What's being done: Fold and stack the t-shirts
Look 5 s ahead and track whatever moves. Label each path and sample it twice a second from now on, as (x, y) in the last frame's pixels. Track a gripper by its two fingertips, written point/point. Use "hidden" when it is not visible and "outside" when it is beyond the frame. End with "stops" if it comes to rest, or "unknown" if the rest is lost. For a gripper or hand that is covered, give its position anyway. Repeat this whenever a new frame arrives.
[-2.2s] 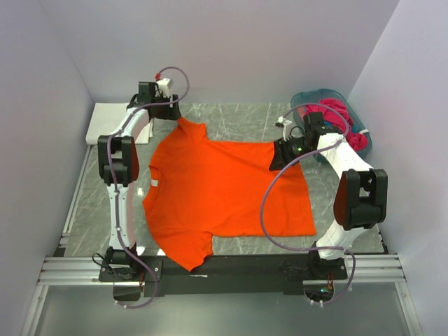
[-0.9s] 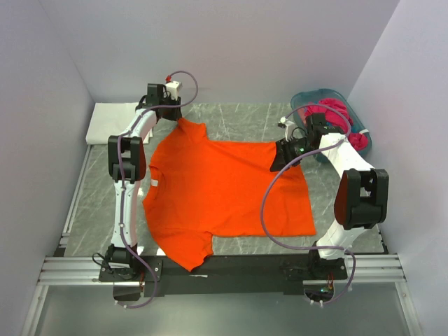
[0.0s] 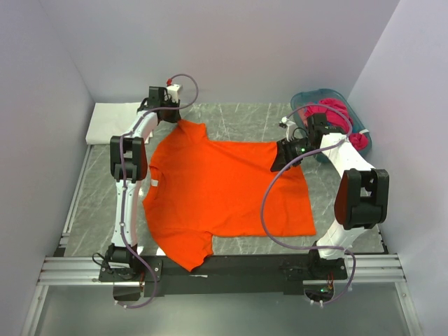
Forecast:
robot's left gripper: (181, 119)/(181, 119) (181, 115)/(181, 115) (179, 114)/(179, 114) (178, 116)/(178, 116) (177, 115)/(177, 115) (174, 115)/(174, 115) (170, 115)/(170, 115) stops
robot's right gripper: (271, 170)/(276, 167) (282, 157)/(290, 154) (291, 142)/(298, 140) (287, 145)/(293, 143) (286, 150)/(286, 150) (284, 154)/(288, 152) (272, 170)/(273, 169) (279, 156)/(285, 153) (280, 154)/(287, 151) (282, 156)/(284, 155) (273, 149)/(273, 149)

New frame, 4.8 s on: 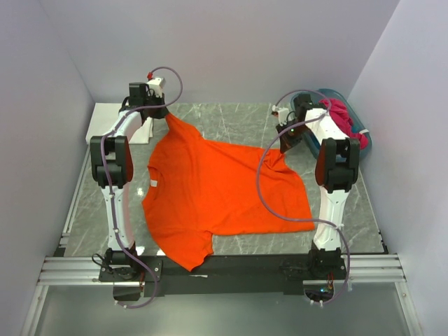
orange t-shirt: (215, 191) (215, 191) (215, 191) (215, 191) (215, 191) (215, 191) (215, 191) (215, 190) (222, 143) (228, 109) (223, 143)
robot's left gripper: (168, 112)/(168, 112) (168, 112)/(168, 112) (168, 112)/(168, 112) (168, 113)/(168, 113) (168, 113)/(168, 113) (169, 113)/(169, 113) (169, 113)/(169, 113) (169, 113)/(169, 113) (147, 78)/(147, 78) (14, 21)/(14, 21) outside
robot's right gripper: (281, 152)/(281, 152) (260, 150)/(266, 146) (274, 151)/(278, 144) (274, 160)/(273, 151) (269, 156)/(267, 146) (269, 155)/(267, 146) (268, 154)/(267, 147) (268, 150)/(268, 150) (285, 105)/(285, 105) (424, 56)/(424, 56) outside

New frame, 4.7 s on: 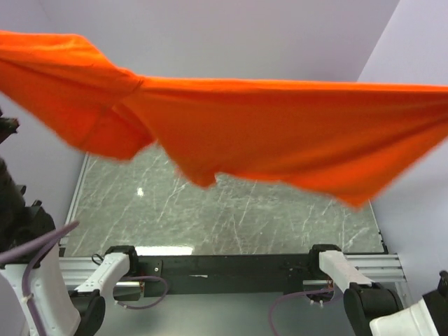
orange t-shirt: (227, 118) (220, 165) (215, 190) (216, 180) stops
robot's left gripper: outside (67, 53)/(67, 53) (155, 112)/(155, 112) (166, 97)/(166, 97) (167, 97)/(167, 97) (166, 102)/(166, 102) (166, 110)/(166, 110) (164, 110)/(164, 110) (163, 113)/(163, 113) (163, 115)/(163, 115) (163, 117)/(163, 117)
robot's right gripper: outside (380, 96)/(380, 96) (296, 137)/(296, 137) (288, 121)/(288, 121) (288, 122)/(288, 122) (290, 125)/(290, 125) (290, 126)/(290, 126) stops

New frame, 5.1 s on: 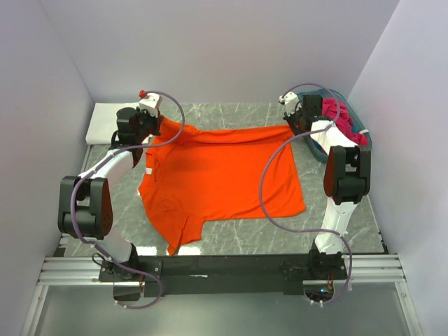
robot's left gripper: (163, 117)/(163, 117) (163, 120)/(163, 120) (163, 123)/(163, 123) (164, 126)/(164, 126) (165, 131)/(165, 131) (164, 133)/(164, 133) (164, 136)/(164, 136) (164, 138)/(164, 138) (164, 140)/(164, 140) (164, 142)/(164, 142) (168, 147)/(168, 147)
robot's right gripper: (293, 128)/(293, 128) (292, 135)/(292, 135) (292, 140)/(292, 140) (292, 143)/(292, 143) (292, 146)/(292, 146) (292, 149)/(292, 149) (293, 148)/(293, 148) (293, 150)/(293, 150) (298, 153)/(299, 150) (298, 157)/(300, 154) (294, 160)/(296, 157)

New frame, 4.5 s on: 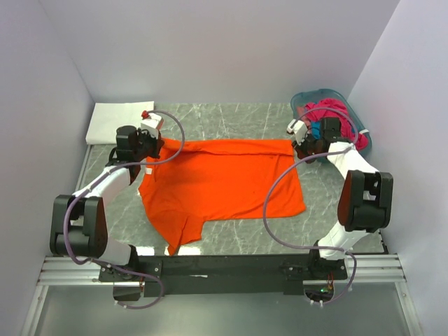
robot's left gripper: (164, 142)/(164, 142) (168, 147)/(168, 147) (168, 149)/(168, 149) (171, 156)/(171, 156) (175, 162)/(176, 163) (170, 154)/(184, 158) (179, 155)/(188, 156) (183, 154)/(190, 155) (187, 159)/(189, 159) (194, 167)/(198, 167) (194, 158)/(203, 160)
robot's right gripper: (298, 157)/(300, 154) (294, 160)/(296, 157) (293, 161)/(295, 158) (292, 164)/(294, 161) (292, 164)/(294, 161) (291, 164)/(293, 161) (288, 164)/(291, 161) (287, 167)/(289, 165) stops

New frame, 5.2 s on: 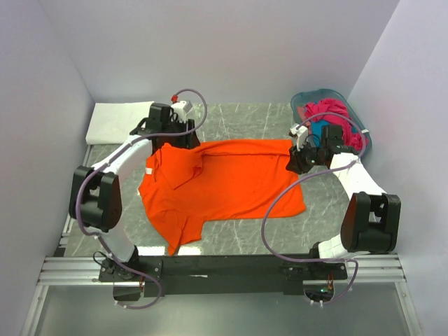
robot's left gripper: (190, 142)/(200, 144) (197, 158)/(206, 160) (198, 164)/(203, 165) (202, 167)/(205, 168) (192, 154)/(205, 156) (152, 136)/(158, 134) (150, 145)/(159, 142) (151, 145)/(159, 142) (153, 147)/(162, 146) (148, 145)/(156, 144) (149, 142)/(156, 142)

